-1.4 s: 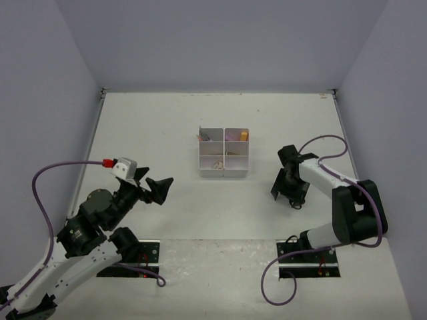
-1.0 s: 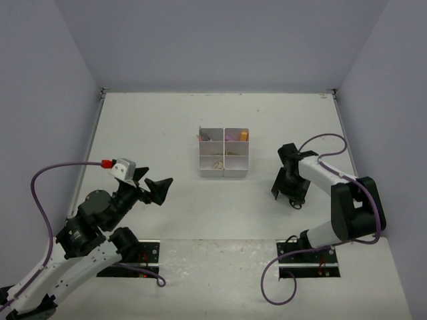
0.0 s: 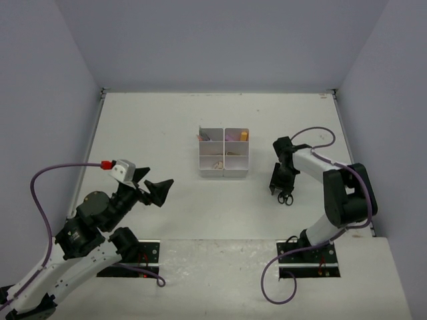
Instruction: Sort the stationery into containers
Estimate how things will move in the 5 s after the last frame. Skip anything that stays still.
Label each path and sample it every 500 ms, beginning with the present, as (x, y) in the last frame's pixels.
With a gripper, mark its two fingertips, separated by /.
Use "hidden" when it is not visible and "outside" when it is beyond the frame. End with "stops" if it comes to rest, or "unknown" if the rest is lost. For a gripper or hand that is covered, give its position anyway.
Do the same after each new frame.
black-handled scissors: (286, 195) (282, 193) (280, 190) (274, 185) (269, 174) (253, 165) (233, 157) (232, 160) (234, 160) stops
robot's right gripper: (273, 194)/(281, 196) (269, 188)/(270, 189) (269, 189)/(271, 190) (265, 188)/(265, 188) (260, 170)/(260, 170) (237, 151)/(237, 151) (228, 141)/(228, 141) (231, 151)/(231, 151) (232, 153)/(232, 153) (235, 153)/(235, 154) (239, 152)/(239, 153)

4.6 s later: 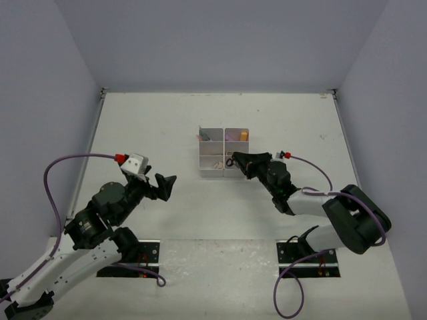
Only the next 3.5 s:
robot's left gripper: (152, 166)/(175, 175) (152, 166)/(176, 176) (152, 166)/(176, 176) (152, 166)/(176, 176) (148, 165)/(172, 173) (116, 163)/(142, 158) (114, 164)/(140, 157) (114, 163)/(140, 156)
robot's right gripper: (235, 153)/(235, 154) (239, 152)/(239, 153) (240, 152)/(239, 154) (241, 147)/(239, 163) (256, 141)/(258, 154) (312, 140)/(336, 150) (311, 165)/(338, 171) (303, 170)/(329, 174)

